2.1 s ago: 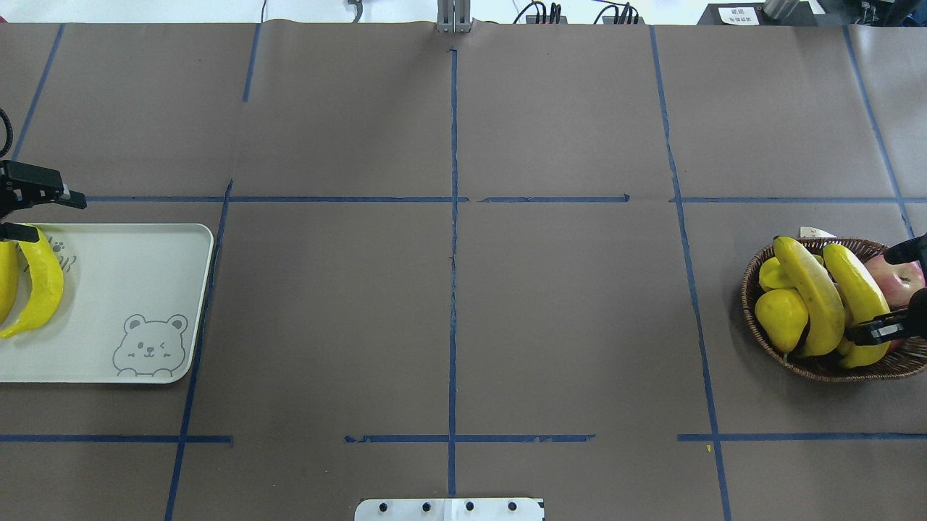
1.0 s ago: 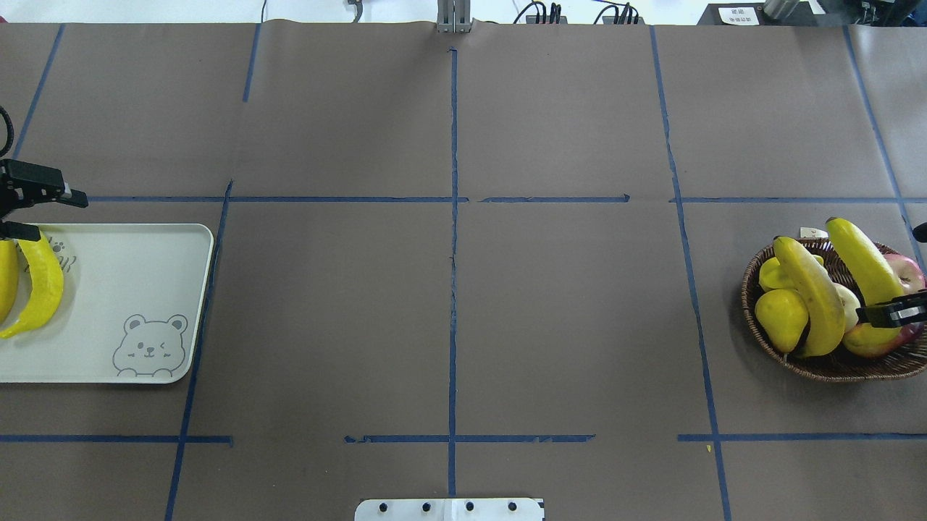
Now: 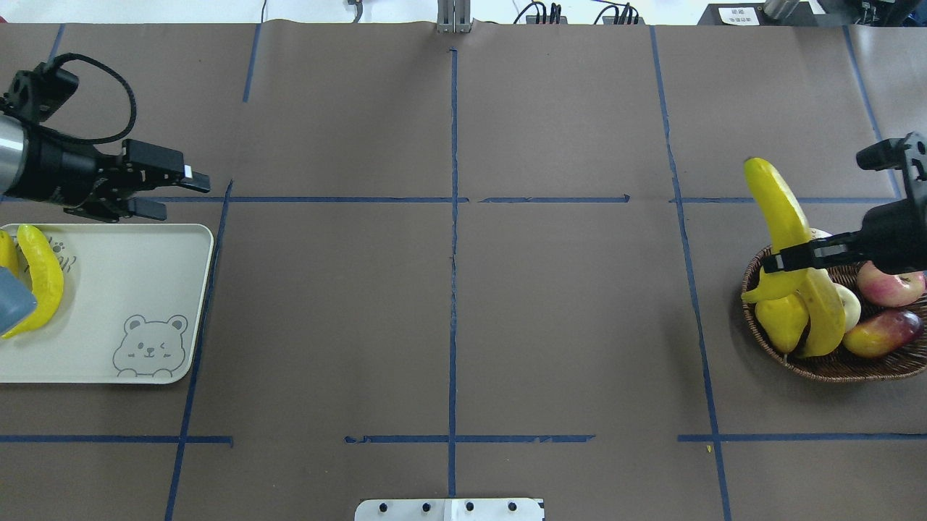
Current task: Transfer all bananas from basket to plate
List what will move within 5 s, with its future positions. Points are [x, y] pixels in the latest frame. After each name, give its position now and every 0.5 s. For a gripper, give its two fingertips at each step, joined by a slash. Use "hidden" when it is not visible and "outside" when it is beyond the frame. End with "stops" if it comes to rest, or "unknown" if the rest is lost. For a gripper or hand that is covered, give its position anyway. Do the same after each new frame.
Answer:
smooth yellow banana: [782, 232] [681, 242] [570, 266] [492, 281] [449, 287] [417, 292] [416, 293] [415, 293] [400, 293] [348, 293] [260, 295]
robot's left gripper: [153, 217]/[194, 192] [244, 216]/[286, 187] [322, 229]/[365, 196] [370, 232]/[415, 196] [398, 246]/[444, 210] [410, 261]/[455, 228] [420, 258]/[451, 236] [424, 255]/[444, 241] [414, 255]/[433, 242] [358, 253]/[378, 239] [226, 254]/[249, 239]
robot's right gripper: [775, 267]/[794, 263] [670, 275]/[689, 273] [544, 302]/[563, 302] [461, 320]/[483, 321] [408, 326]/[433, 327] [392, 326]/[417, 327] [391, 325]/[416, 326] [391, 324]/[416, 325] [386, 311]/[439, 314] [448, 280]/[503, 288] [569, 241]/[617, 252]

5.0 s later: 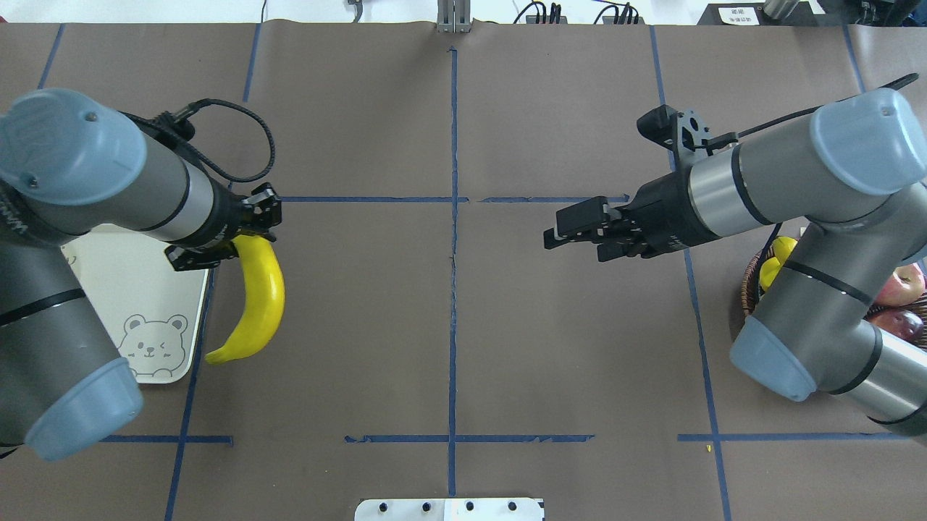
smooth yellow banana: [258, 295] [94, 300] [66, 286] [52, 281] [57, 283] [65, 279] stops
robot's left gripper: [222, 254]/[245, 239] [83, 259]/[111, 246] [53, 248]/[78, 234] [42, 246]/[62, 232] [37, 253]/[57, 239] [19, 252]/[65, 217] [32, 227]/[78, 189] [44, 229]/[91, 192] [54, 235]/[100, 199] stops
robot's right gripper: [571, 241]/[619, 252] [653, 237]/[703, 237] [730, 234]/[779, 225] [774, 237]/[827, 223] [780, 239]/[833, 224] [787, 240]/[840, 224] [850, 280]/[902, 257] [842, 301]/[894, 282] [821, 322]/[869, 305] [807, 336]/[850, 320] [809, 339]/[843, 328]

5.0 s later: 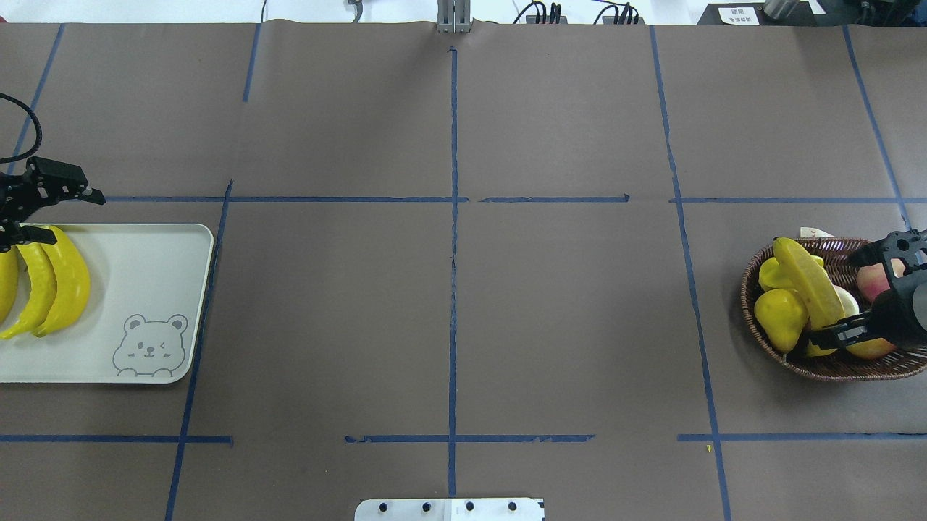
darker yellow banana: [815, 295] [817, 291] [821, 269] [795, 247] [696, 234] [603, 229] [503, 258] [435, 275] [413, 281] [412, 281] [404, 282]
robot's left gripper: [54, 237]/[101, 201] [55, 237]/[101, 201] [62, 237]/[109, 202] [110, 227]/[156, 194] [181, 208]/[226, 177] [261, 211]/[306, 178] [340, 216]/[388, 183] [387, 240]/[438, 211] [402, 253]/[450, 227] [420, 247]/[441, 236] [415, 245]/[433, 235]
robot's right gripper: [809, 339]/[843, 328] [812, 336]/[834, 328] [819, 311]/[839, 304] [781, 278]/[799, 272] [687, 270]/[704, 268] [586, 271]/[603, 272] [474, 304]/[494, 305] [404, 319]/[426, 320] [383, 318]/[406, 319] [381, 317]/[405, 318] [381, 309]/[434, 312]

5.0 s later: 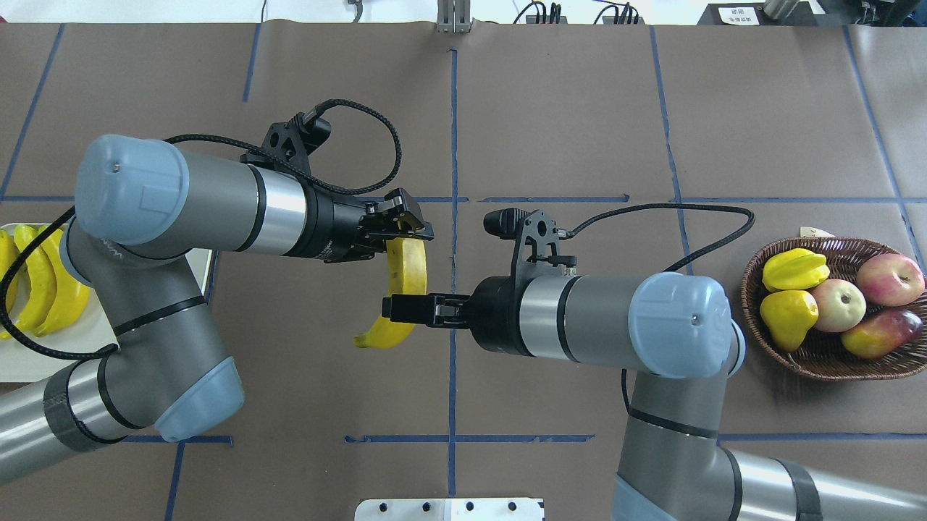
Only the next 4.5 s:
darker yellow banana: [404, 282] [318, 284] [242, 286] [139, 273] [91, 276] [95, 274] [108, 272] stops
robot's left gripper: [415, 245]/[432, 235] [352, 253]/[370, 243] [219, 252]/[238, 240] [110, 237]/[128, 223] [75, 242]/[92, 229] [57, 249]/[84, 227] outside/[20, 208] outside outside outside
robot's right gripper: [383, 308]/[436, 311] [472, 252]/[526, 262] [606, 224]/[656, 227] [760, 226]/[806, 216] [847, 246]/[890, 224] [869, 256]/[911, 231] [912, 266]/outside outside outside outside

